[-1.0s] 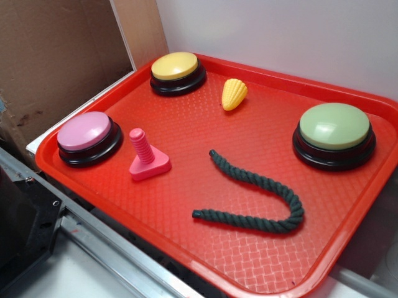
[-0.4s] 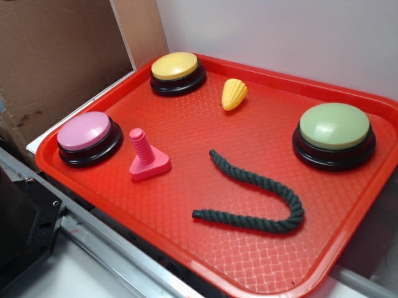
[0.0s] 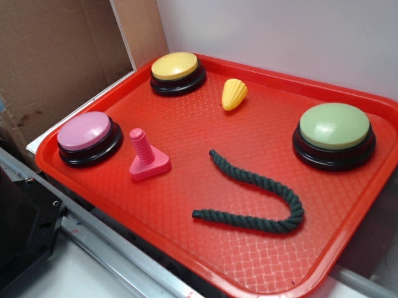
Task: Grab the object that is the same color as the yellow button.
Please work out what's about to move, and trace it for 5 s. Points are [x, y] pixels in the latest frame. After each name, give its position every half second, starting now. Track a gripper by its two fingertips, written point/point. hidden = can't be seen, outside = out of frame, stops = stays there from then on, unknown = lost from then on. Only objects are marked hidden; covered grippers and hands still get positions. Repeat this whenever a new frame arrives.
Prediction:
yellow toy corn: [234, 94] [234, 94] [234, 94] [234, 94] [234, 94] [233, 94] [231, 92] [224, 89] [198, 57] hidden hidden
robot's right gripper: outside outside outside/[261, 8] outside/[257, 14] [196, 18]/[232, 34] [206, 57]/[236, 74] [217, 90]/[244, 107] [219, 99]/[238, 112] [162, 37]/[187, 53] outside outside

